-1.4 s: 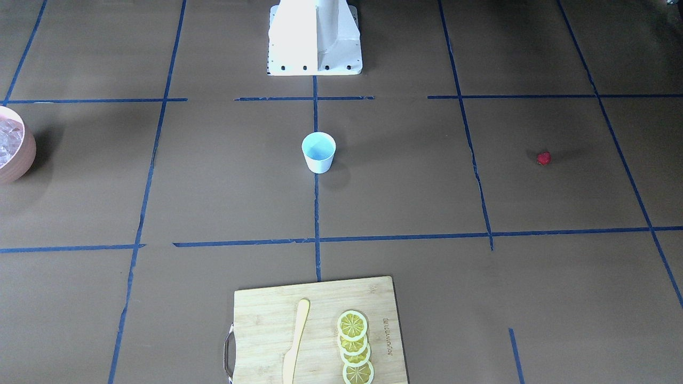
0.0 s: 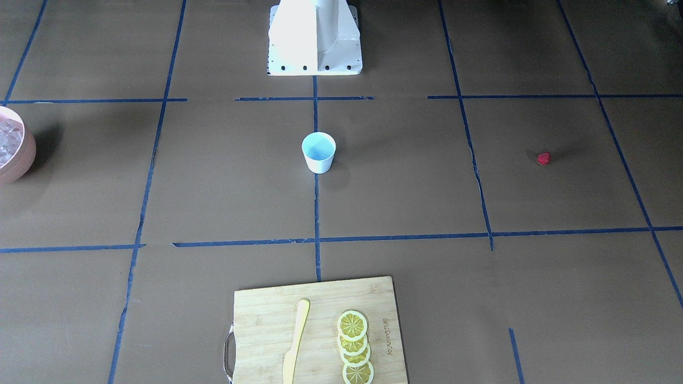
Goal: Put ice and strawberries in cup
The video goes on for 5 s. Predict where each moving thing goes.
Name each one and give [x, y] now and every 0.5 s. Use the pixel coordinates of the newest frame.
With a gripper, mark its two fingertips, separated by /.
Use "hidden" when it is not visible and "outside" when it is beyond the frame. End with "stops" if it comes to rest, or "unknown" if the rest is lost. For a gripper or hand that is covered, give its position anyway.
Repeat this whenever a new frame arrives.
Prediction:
robot's right gripper: outside outside outside outside [2, 132]/outside [5, 133]/outside [7, 133]/outside [5, 134]/outside outside outside [36, 111]/[25, 112]

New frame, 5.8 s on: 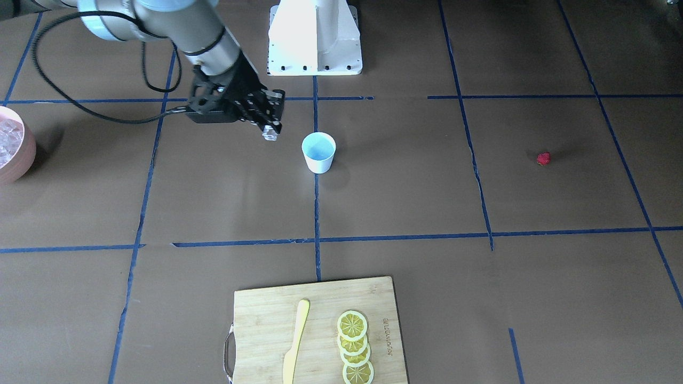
clear ice cube: [270, 133] [287, 136] [303, 139] [317, 142] hidden hidden hidden hidden hidden hidden hidden
robot's right gripper: [277, 132]/[266, 132] [332, 145]/[322, 144] [328, 147]/[319, 146] [330, 146]/[312, 145] [336, 144]/[305, 142] [304, 146]/[274, 143] [155, 139]/[121, 141] [34, 127]/outside outside outside outside

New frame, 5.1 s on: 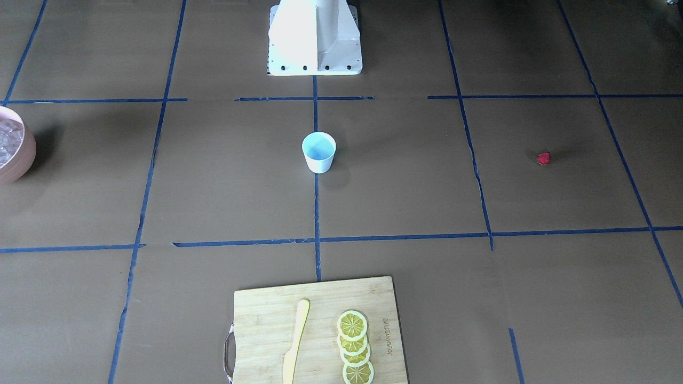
clear ice cube: hidden hidden hidden hidden hidden [36, 113] [170, 121] [240, 129] [310, 137] [319, 147] [317, 156]
robot's right gripper: outside outside outside outside outside [36, 111]/[27, 115] [190, 122]/[181, 125] [307, 135]/[298, 136] [330, 142]/[321, 142] [332, 144]/[312, 144] [302, 152]/[278, 152]

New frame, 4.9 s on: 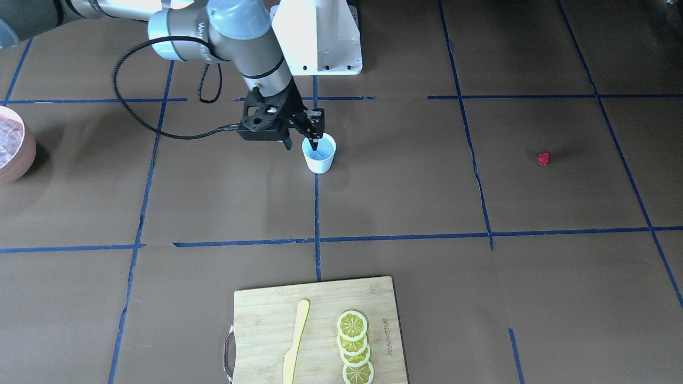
robot's right gripper: [315, 150]/[292, 150] [183, 158]/[157, 159] [37, 143]/[7, 146] outside outside outside outside outside outside outside [11, 157]/[2, 158]

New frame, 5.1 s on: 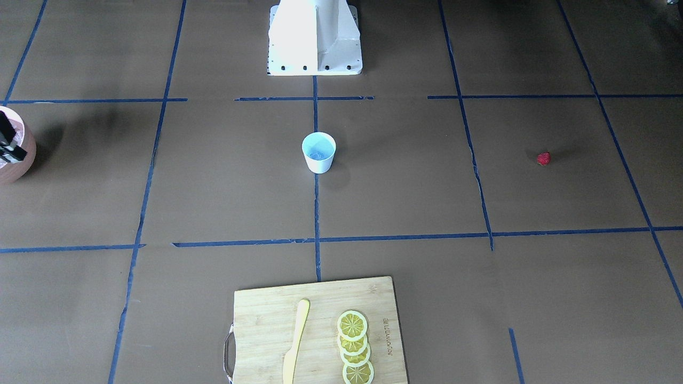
clear ice cube: [16, 158] [135, 150] [254, 142] [317, 138] [318, 140] [320, 156] stops
robot's left gripper: outside outside outside outside outside outside outside [654, 113]/[621, 107] [611, 143]/[576, 143] [571, 169]/[538, 169] [565, 166]/[535, 167]
robot's right gripper: [26, 158]/[17, 159] [170, 161]/[163, 161] [292, 145]/[284, 144] [329, 142]/[322, 141] [326, 144]/[318, 143] [331, 144]/[313, 142] [306, 146]/[282, 143] [211, 144]/[178, 140] [177, 150]/[143, 147] stops

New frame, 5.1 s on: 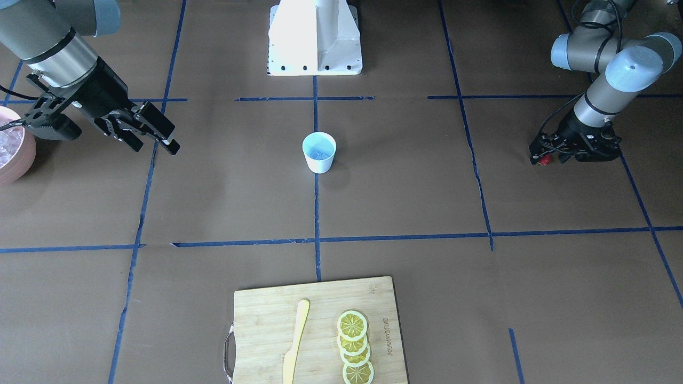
red strawberry: [543, 158] [540, 156] [466, 145] [382, 134] [324, 129] [318, 138] [316, 147] stops
robot's left gripper: [564, 166]/[536, 167] [549, 165]/[538, 165] [474, 150]/[464, 150] [361, 133]/[350, 130] [326, 139]/[315, 137] [324, 148]/[313, 145] [333, 151]/[310, 147] [347, 158]/[319, 153] [427, 174]/[399, 170] [563, 177]/[536, 167] outside
robot's right gripper: [176, 153]/[142, 150] [177, 154]/[143, 151] [176, 153]/[142, 150] [175, 153]/[141, 150] [176, 152]/[141, 149] [176, 150]/[142, 148] [176, 150]/[142, 148] [164, 154]/[130, 150] [71, 158]/[36, 156] outside outside

